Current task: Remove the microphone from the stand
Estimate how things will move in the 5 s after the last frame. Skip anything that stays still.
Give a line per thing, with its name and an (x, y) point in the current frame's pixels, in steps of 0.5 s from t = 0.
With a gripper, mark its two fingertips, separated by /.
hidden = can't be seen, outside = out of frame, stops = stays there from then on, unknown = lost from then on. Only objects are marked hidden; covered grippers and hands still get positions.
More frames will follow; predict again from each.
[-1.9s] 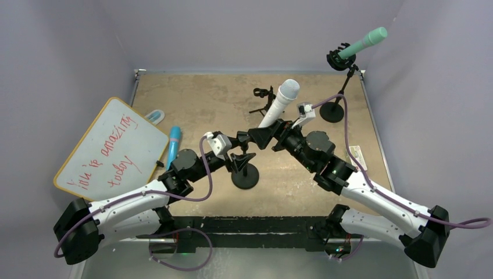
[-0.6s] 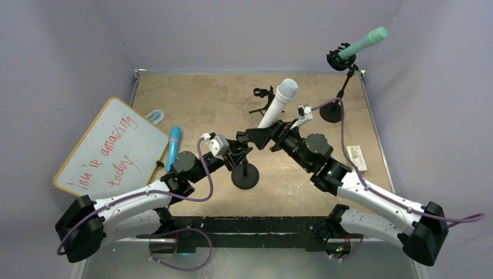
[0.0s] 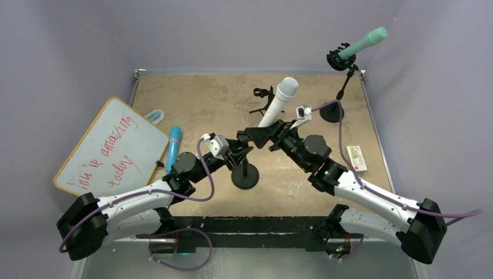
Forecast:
white microphone: (275, 106) (274, 114) (270, 117) (271, 118) (271, 117) (269, 118) stops
robot's left gripper: (250, 143)/(254, 148) (250, 148)/(253, 153) (249, 150)/(254, 157) (246, 148)/(254, 159) (247, 149)/(249, 152) (245, 153)/(248, 156) (243, 155)/(249, 163) (239, 156)/(247, 166) (235, 150)/(245, 161) (236, 142)/(249, 158) (237, 131)/(251, 151)
robot's right gripper: (245, 131)/(259, 129) (246, 137)/(260, 137) (243, 139)/(256, 138) (243, 140)/(257, 139) (243, 139)/(257, 138) (241, 143)/(255, 142) (239, 144)/(253, 144) (244, 146)/(260, 143) (247, 140)/(263, 137) (252, 138)/(260, 136) (251, 139)/(259, 137)

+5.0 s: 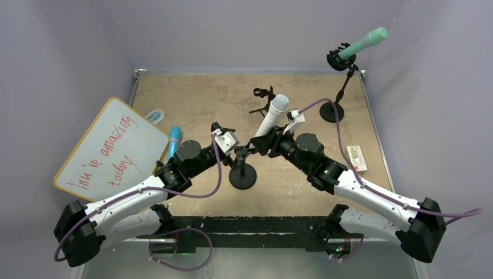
white microphone: (268, 122) (267, 123) (271, 123) (276, 126) (257, 143) (233, 156) (229, 156) (232, 155) (237, 159) (237, 159) (233, 160)
black round-base stand with clip: (243, 169) (239, 167) (231, 161) (222, 154) (213, 138) (208, 133) (207, 133) (211, 126) stops
robot's left gripper: (236, 130)/(251, 151) (243, 143)/(247, 150) (241, 143)/(245, 151) (220, 128)/(228, 133) (207, 102)/(215, 105) (206, 96)/(214, 98) (202, 103)/(210, 106) (205, 95)/(213, 98) (199, 96)/(217, 103) (191, 97)/(213, 106) (186, 104)/(209, 115)
robot's right gripper: (251, 139)/(259, 137) (251, 139)/(258, 137) (252, 139)/(258, 138) (262, 139)/(268, 139) (246, 161)/(252, 161) (230, 173)/(235, 173) (229, 170)/(234, 170) (231, 166)/(236, 166) (235, 171)/(240, 171) (235, 170)/(240, 171) (229, 163)/(239, 165)

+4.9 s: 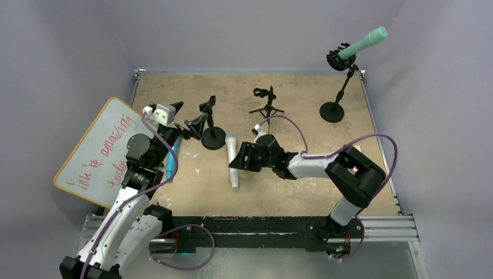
green microphone: (363, 44) (363, 44) (363, 44) (363, 44) (363, 44) (363, 47) (346, 56) (330, 74) (316, 86) (297, 92) (273, 111)
black round-base stand with shock mount: (339, 84) (339, 84) (339, 84) (339, 84) (339, 84) (336, 88) (321, 101) (307, 121) (295, 133) (280, 142) (265, 149)
robot's left gripper: (184, 102)/(207, 112) (198, 127)/(216, 139) (199, 134)/(216, 144) (199, 135)/(217, 145) (201, 136)/(218, 146) (202, 137)/(219, 146) (203, 138)/(219, 147) (203, 138)/(220, 147) (206, 131)/(221, 144) (219, 135)/(234, 151) (222, 135)/(237, 150)
robot's right gripper: (230, 165)/(239, 166) (263, 132)/(282, 134) (326, 101)/(346, 111) (335, 99)/(349, 108) (334, 87)/(346, 93) (335, 90)/(341, 91) (317, 103)/(323, 104) (302, 129)/(307, 129) (290, 137)/(295, 138) (275, 145)/(281, 145) (263, 152)/(271, 151)

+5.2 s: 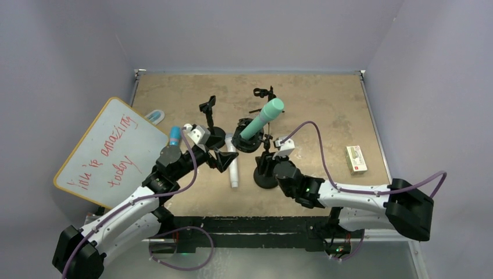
robot's left gripper: (223, 137)/(238, 153) (225, 141)/(239, 156) (237, 152)/(250, 169) (243, 152)/(257, 169) (257, 150)/(270, 167) (263, 147)/(276, 160) (264, 148)/(276, 159) (257, 146)/(271, 161) (247, 154)/(260, 169) (247, 154)/(261, 169) (250, 146)/(267, 159)
robot's right gripper: (256, 156)/(268, 154) (256, 160)/(272, 155) (260, 167)/(274, 159) (274, 163)/(287, 159) (282, 155)/(294, 154) (279, 160)/(290, 158) (275, 163)/(285, 159) (270, 163)/(280, 157) (261, 167)/(266, 163) (257, 166)/(261, 164) (257, 165)/(261, 163)

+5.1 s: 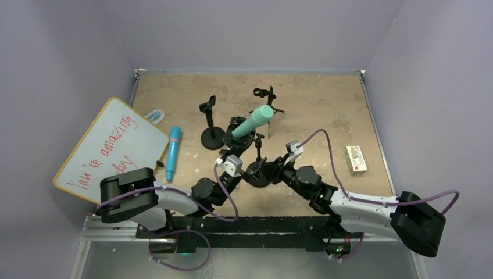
green microphone: (252, 123) (261, 123) (263, 125) (263, 127) (261, 127) (262, 123) (272, 112) (276, 105) (274, 106) (276, 108) (270, 107)
robot's left gripper: (250, 144)/(267, 156) (262, 143)/(268, 147) (268, 148)/(270, 150) (267, 151)/(268, 153) (266, 151)/(268, 153) (265, 150)/(267, 152) (265, 146)/(267, 147) (254, 145)/(265, 155) stops

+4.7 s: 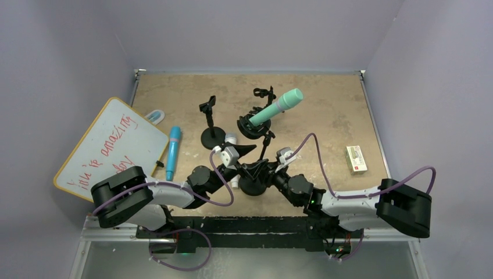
green microphone: (276, 108) (265, 107) (267, 107) (267, 107) (263, 105) stops
black round-base stand with shock mount: (257, 151) (252, 153) (251, 152) (251, 152) (248, 152) (246, 152) (249, 156) stops
robot's left gripper: (258, 145)/(268, 158) (257, 141)/(268, 153) (265, 142)/(267, 143) (264, 142)/(265, 143) (262, 141)/(264, 143) (258, 140)/(260, 141) (261, 143)/(263, 145) stops
robot's right gripper: (253, 166)/(257, 163) (250, 166)/(255, 163) (250, 165)/(255, 162) (247, 167)/(256, 165) (250, 168)/(260, 160) (242, 162)/(246, 158) (247, 164)/(253, 163) (249, 168)/(262, 165) (244, 169)/(257, 161) (243, 164)/(248, 162) (247, 165)/(252, 164)

